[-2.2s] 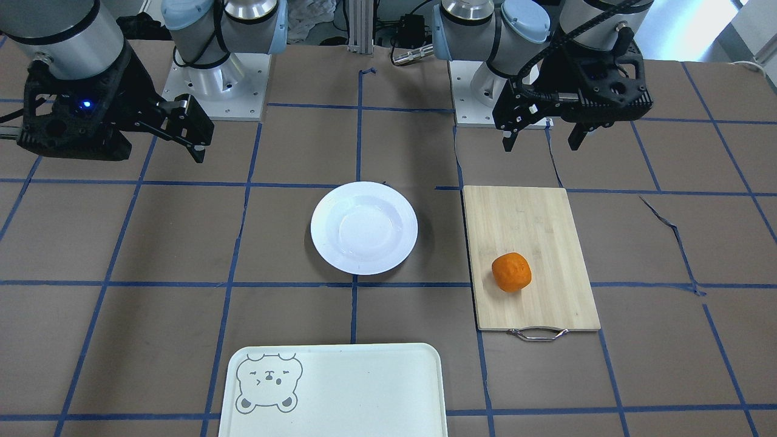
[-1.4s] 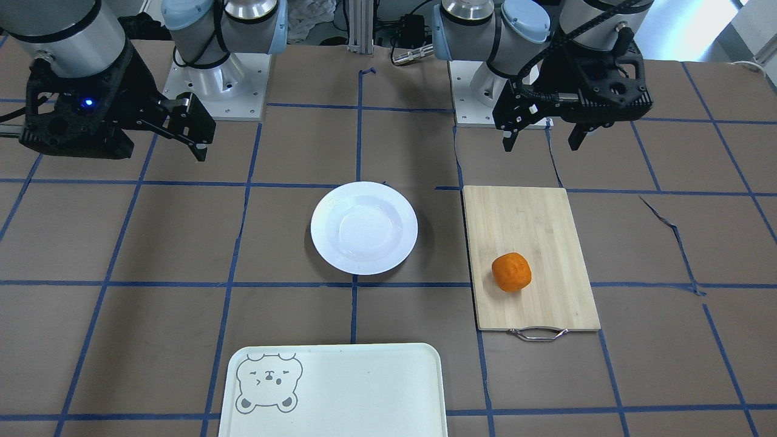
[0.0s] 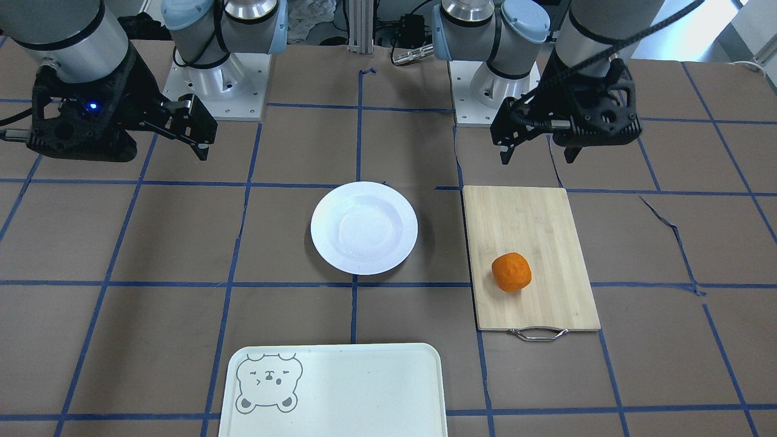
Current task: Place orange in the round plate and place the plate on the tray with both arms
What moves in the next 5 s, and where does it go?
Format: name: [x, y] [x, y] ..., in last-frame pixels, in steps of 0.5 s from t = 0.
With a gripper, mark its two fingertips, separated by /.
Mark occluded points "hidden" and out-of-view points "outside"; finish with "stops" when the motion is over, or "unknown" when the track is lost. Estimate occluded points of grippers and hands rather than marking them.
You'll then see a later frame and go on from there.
orange: [511, 272] [511, 274] [511, 275] [511, 277] [499, 270] [479, 257] [394, 216] [366, 212] stops
robot's left gripper: [567, 155]/[508, 158] [542, 213]/[493, 217] [530, 245]/[486, 250] [532, 264]/[489, 270] [530, 270]/[496, 274] [499, 254]/[465, 254] [410, 219]/[377, 215] [389, 214]/[354, 209] [407, 220]/[362, 217] [451, 180]/[398, 180] [477, 136]/[420, 133]
robot's right gripper: [207, 157]/[141, 153] [206, 156]/[140, 153] [206, 156]/[140, 152] [206, 156]/[140, 152] [208, 156]/[142, 153] [208, 156]/[142, 152] [206, 157]/[140, 153] [206, 158]/[140, 155] [207, 166]/[142, 162] [234, 206]/[176, 205] [288, 251]/[243, 259]

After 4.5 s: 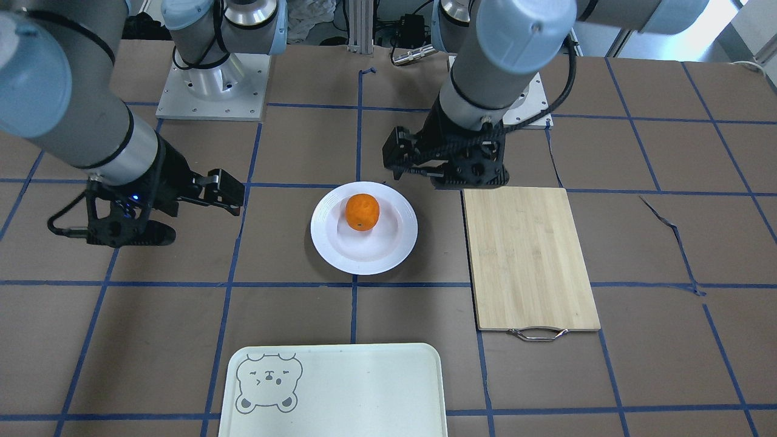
orange: [362, 211] [366, 213] [370, 215] [372, 215] [373, 215] [374, 217] [372, 242] [370, 274] [367, 306] [362, 371] [358, 423]
white round plate: [364, 227] [364, 227] [364, 227] [364, 227] [364, 227] [365, 229] [365, 247] [365, 270] [365, 293] [360, 350] [355, 395]
robot's left gripper: [453, 175]/[400, 174] [479, 135]/[422, 131] [516, 139]/[458, 137] [543, 144]/[484, 145] [549, 146]/[491, 148] stops
robot's right gripper: [239, 211]/[183, 211] [292, 253]/[248, 262] [323, 247]/[288, 259] [345, 250]/[315, 263] [348, 250]/[323, 261] [346, 246]/[331, 253] [339, 256]/[337, 257] [338, 281]/[335, 283] [331, 332]/[329, 334] [327, 403]/[324, 405] [319, 424]/[316, 426]

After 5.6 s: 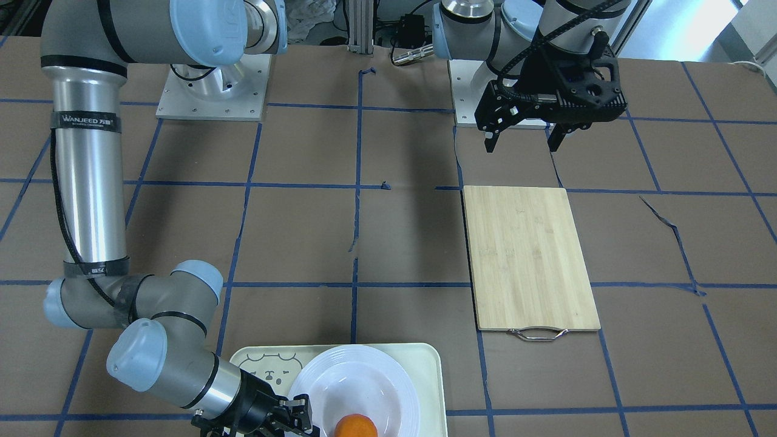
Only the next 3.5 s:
robot's right gripper: [319, 434]/[316, 435] [316, 434]/outside [257, 379]/[203, 383] [212, 249]/[151, 247] [206, 189]/[141, 185] [205, 165]/[139, 161] stops

